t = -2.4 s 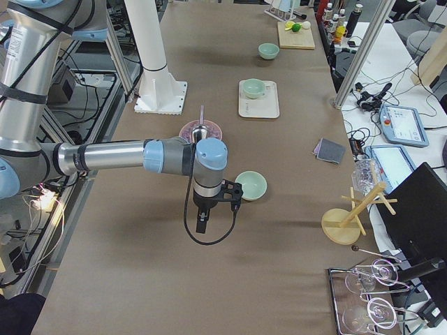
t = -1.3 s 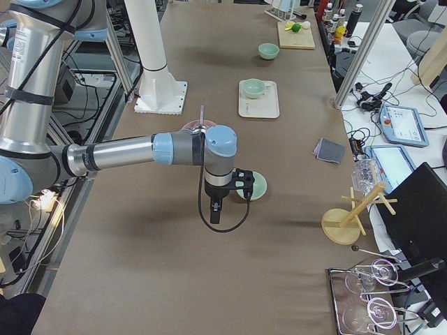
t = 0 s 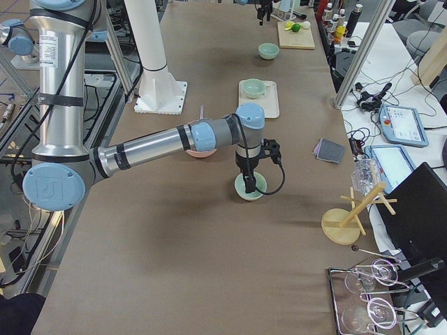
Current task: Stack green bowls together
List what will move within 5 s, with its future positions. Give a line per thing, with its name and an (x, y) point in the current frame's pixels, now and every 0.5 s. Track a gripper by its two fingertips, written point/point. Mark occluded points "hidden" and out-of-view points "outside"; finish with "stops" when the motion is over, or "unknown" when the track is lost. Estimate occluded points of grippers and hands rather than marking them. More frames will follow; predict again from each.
green bowl: (268, 51) (268, 51) (268, 51) (268, 51) (268, 51) (267, 52) (265, 55) (260, 64) (258, 74) (257, 79) (256, 83)
robot's left gripper: (268, 20)/(261, 24) (269, 36)/(264, 41) (269, 42)/(265, 47) (269, 46)/(267, 48) (270, 46)/(269, 47) (271, 46)/(270, 47) (272, 44)/(272, 45) (264, 58)/(264, 58) (261, 72)/(261, 72) (259, 77)/(259, 77) (258, 78)/(258, 78)
robot's right gripper: (243, 173)/(249, 193) (247, 166)/(251, 184) (250, 162)/(254, 180) (252, 160)/(256, 178) stops

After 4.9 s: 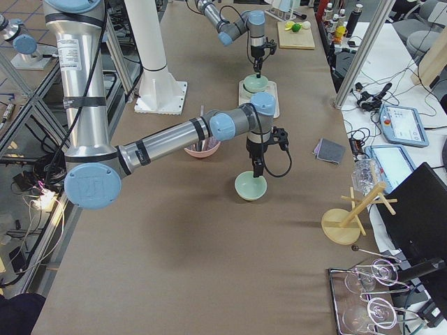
robot's left gripper: (258, 78)/(258, 78) (258, 78)/(257, 78) (255, 80)/(255, 80) (255, 80)/(254, 80) (255, 79)/(254, 81) (257, 71)/(252, 77) (262, 43)/(257, 48) (260, 19)/(255, 24) stops
robot's right gripper: (252, 159)/(256, 176) (252, 159)/(256, 176) (252, 159)/(256, 176) (251, 159)/(255, 176) (251, 159)/(255, 176) (251, 159)/(255, 176) (250, 162)/(254, 180) (249, 168)/(252, 186) (255, 184)/(258, 202) (255, 190)/(256, 204) (253, 191)/(254, 203)

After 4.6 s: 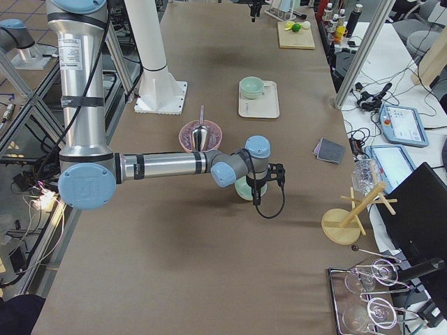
green bowl: (251, 186) (251, 186) (251, 186) (251, 186) (256, 167) (264, 137) (270, 109) (262, 88) (258, 81) (254, 79) (252, 83)
robot's left gripper: (257, 17)/(253, 22) (258, 17)/(253, 22) (258, 17)/(253, 22) (258, 17)/(253, 22) (258, 17)/(253, 22) (257, 17)/(252, 22) (256, 18)/(252, 22) (256, 17)/(252, 22) (253, 11)/(251, 17) (252, 8)/(250, 14) (252, 8)/(250, 14)
robot's right gripper: (255, 190)/(256, 204) (253, 191)/(254, 203) (253, 194)/(253, 202) (252, 198)/(252, 200) (254, 191)/(254, 193) (268, 162)/(268, 163) (272, 121)/(272, 122) (262, 97)/(262, 98) (255, 85)/(255, 86) (250, 87)/(250, 87) (249, 90)/(249, 90)

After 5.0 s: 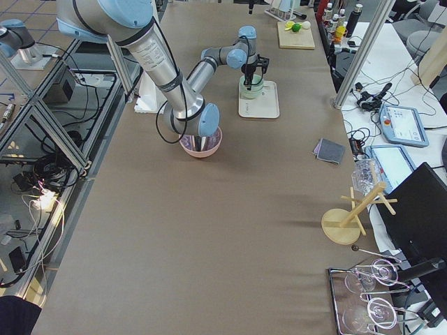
robot's left gripper: (252, 8)/(250, 14) (252, 8)/(250, 14) (252, 8)/(250, 14) (252, 8)/(250, 14) (252, 5)/(251, 11) outside outside stops
robot's right gripper: (249, 90)/(249, 91) (250, 91)/(250, 92) (251, 92)/(251, 92) (251, 90)/(251, 93) (254, 84)/(251, 94) (257, 99)/(256, 112) (260, 114)/(262, 128) (258, 142)/(263, 157) (243, 191)/(248, 212) (224, 225)/(228, 250) (222, 227)/(225, 253)

